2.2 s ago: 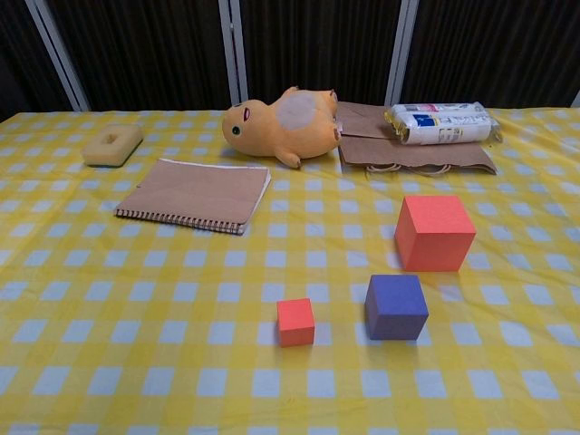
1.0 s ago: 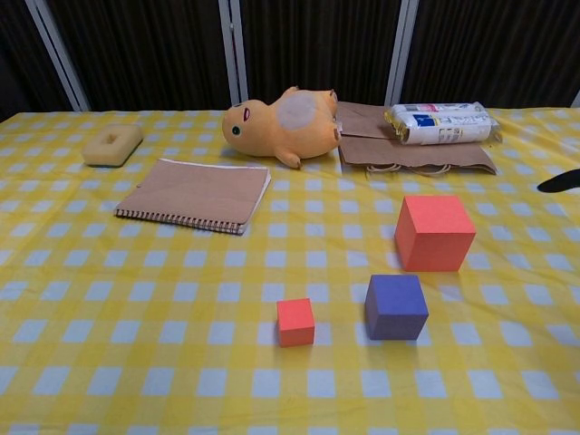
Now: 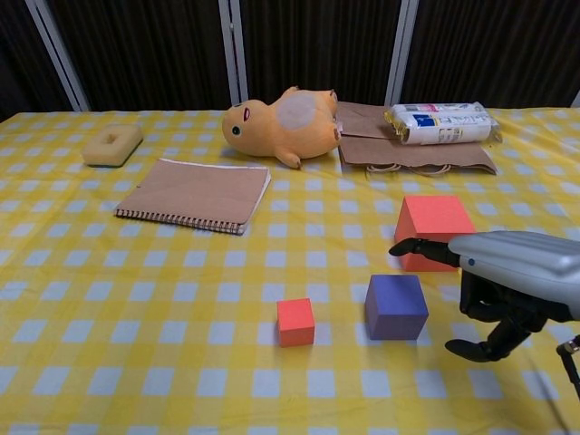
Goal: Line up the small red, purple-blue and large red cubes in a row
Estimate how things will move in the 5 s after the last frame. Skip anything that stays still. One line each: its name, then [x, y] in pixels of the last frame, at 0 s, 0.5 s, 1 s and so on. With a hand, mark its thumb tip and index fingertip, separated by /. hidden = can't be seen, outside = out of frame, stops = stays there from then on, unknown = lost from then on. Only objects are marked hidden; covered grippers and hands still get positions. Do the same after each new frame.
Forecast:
purple-blue cube: [396, 307] [395, 313] [383, 302] [354, 262] [338, 244] [346, 239] [350, 239] [350, 239] [350, 239] [351, 239] [358, 238]
five-fingered robot hand: [446, 344]/[391, 252] [420, 340]/[384, 279] [395, 319]/[372, 274] [363, 277]/[345, 236] [344, 257]/[331, 220] [351, 250]/[340, 216] [356, 249]/[337, 209] [353, 250]/[324, 188] [349, 267]/[312, 216] [343, 282]/[307, 231] [363, 289]/[329, 235]

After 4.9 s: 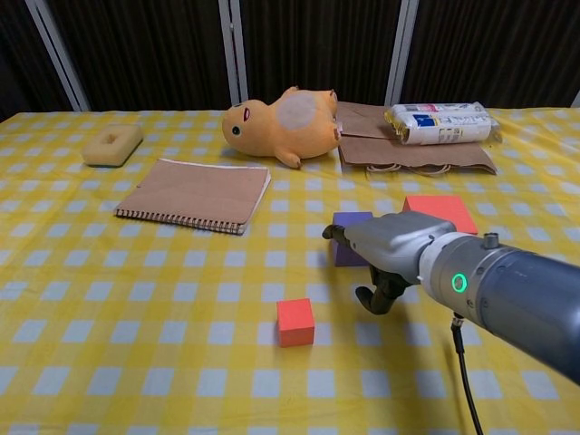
small red cube: [295, 323] [295, 323] [295, 323] [295, 323] [295, 323] [295, 323] [295, 323] [300, 336] [302, 332] [328, 254] [344, 233]
purple-blue cube: [353, 238] [374, 236] [394, 234] hidden hidden [401, 234] stops
large red cube: [436, 233] [437, 233] [447, 232] [454, 232] stops
five-fingered robot hand: [359, 290]/[324, 236] [378, 286]/[348, 234] [398, 281]/[369, 233] [382, 294]/[347, 233] [345, 318]/[301, 236] [314, 353]/[278, 281] [314, 357]/[288, 296] [306, 355]/[289, 315] [305, 343]/[291, 312] [328, 262]/[319, 236] [343, 240]/[337, 216]

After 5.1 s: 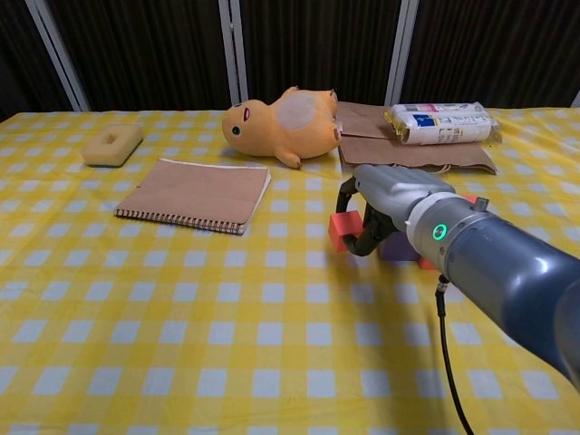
small red cube: [347, 231] [348, 236] [341, 239] [341, 240] [341, 240] [345, 239] [358, 233] [356, 234] [356, 234] [360, 235] [361, 236]
five-fingered robot hand: [346, 237]/[340, 215] [348, 241]/[342, 217] [346, 241]/[337, 212] [339, 252]/[326, 209] [326, 295]/[308, 240] [334, 300]/[317, 243] [348, 291]/[333, 233] [333, 285]/[316, 224] [353, 252]/[339, 207] [354, 251]/[345, 225] [360, 251]/[349, 224]

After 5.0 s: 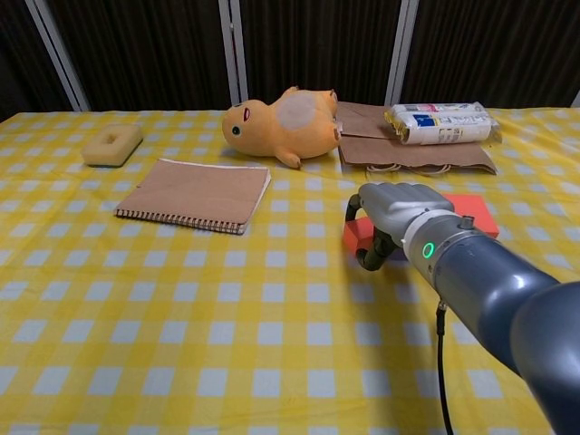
small red cube: [361, 236] [362, 239] [362, 239] [362, 239] [362, 239] [366, 239] [377, 238] [388, 235] [392, 235] stops
purple-blue cube: [405, 234] hidden hidden hidden [405, 233] [406, 233] [414, 234] [425, 233] [429, 232] stops
large red cube: [457, 232] [459, 232] [458, 232] [458, 232] [458, 232] [459, 233] [466, 233] [478, 233] [482, 233] stops
five-fingered robot hand: [360, 251]/[349, 224] [353, 260]/[339, 215] [354, 264]/[336, 209] [356, 269]/[336, 214] [350, 288]/[328, 232] [360, 297]/[339, 242] [376, 292]/[356, 239] [385, 288]/[368, 235] [383, 265]/[363, 207] [378, 237]/[353, 172] [578, 213]/[569, 141]

